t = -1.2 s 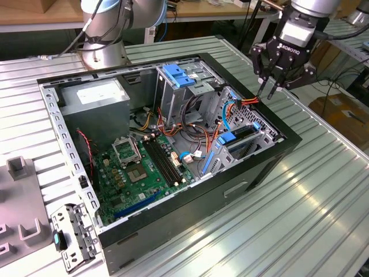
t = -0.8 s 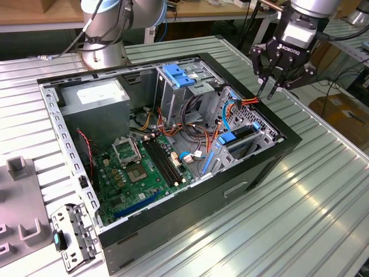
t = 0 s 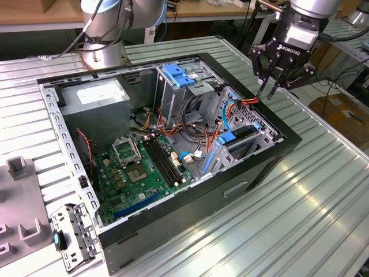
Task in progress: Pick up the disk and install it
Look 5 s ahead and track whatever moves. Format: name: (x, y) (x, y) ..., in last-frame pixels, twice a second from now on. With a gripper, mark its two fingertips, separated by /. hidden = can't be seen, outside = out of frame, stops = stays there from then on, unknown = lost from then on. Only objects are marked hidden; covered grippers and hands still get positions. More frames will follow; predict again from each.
gripper: (261, 92)/(270, 95) (260, 93)/(269, 96) (259, 94)/(268, 96) (259, 94)/(268, 96) (259, 94)/(268, 96) (259, 94)/(268, 96) (258, 94)/(267, 96) (257, 96)/(265, 97) (256, 97)/(264, 98) (259, 98)/(262, 98) (260, 96)/(262, 97)

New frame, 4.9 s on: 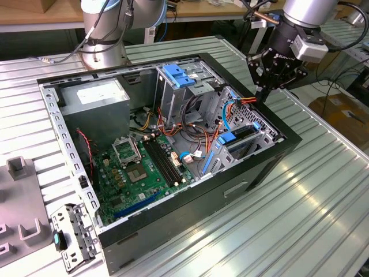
gripper: (259, 96)/(262, 97) (260, 96)/(262, 96) (259, 96)/(262, 97) (257, 97)/(260, 97) (256, 97)/(259, 98) (254, 98)/(257, 99) (254, 98)/(257, 99) stops

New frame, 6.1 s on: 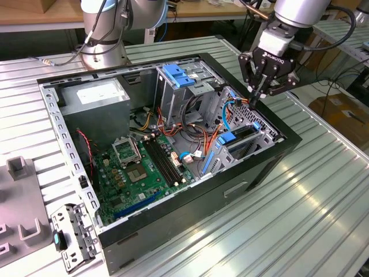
black power connector with coloured wires: (250, 103) (249, 103) (249, 103) (248, 103) (248, 104) (247, 104) (246, 104) (245, 105) (244, 106) (244, 109) (243, 113)
gripper: (252, 100)/(255, 101) (252, 100)/(255, 101) (251, 101)/(253, 102) (250, 101)/(253, 102) (250, 101)/(253, 102) (250, 101)/(252, 103) (249, 101)/(251, 103) (249, 101)/(251, 103) (248, 105)/(250, 107) (251, 112)/(253, 114) (249, 116)/(251, 117)

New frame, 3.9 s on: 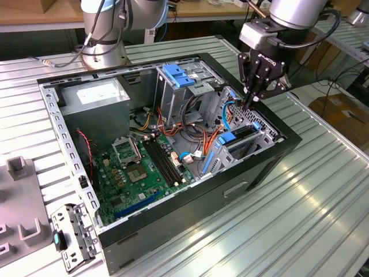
black power connector with coloured wires: (244, 106) (244, 109) (243, 112) (242, 115) (242, 118) (242, 120) stops
gripper: (248, 103)/(250, 105) (251, 111)/(253, 113) (249, 115)/(252, 117) (246, 117)/(249, 119) (246, 118)/(248, 120) (246, 119)/(248, 121) stops

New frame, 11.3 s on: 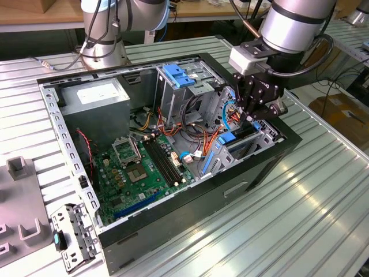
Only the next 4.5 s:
gripper: (244, 123)/(244, 123) (244, 122)/(244, 123) (247, 117)/(248, 117) (249, 112)/(249, 112) (248, 108)/(249, 108) (246, 105)/(246, 105) (243, 102)/(243, 102) (239, 98)/(239, 98) stops

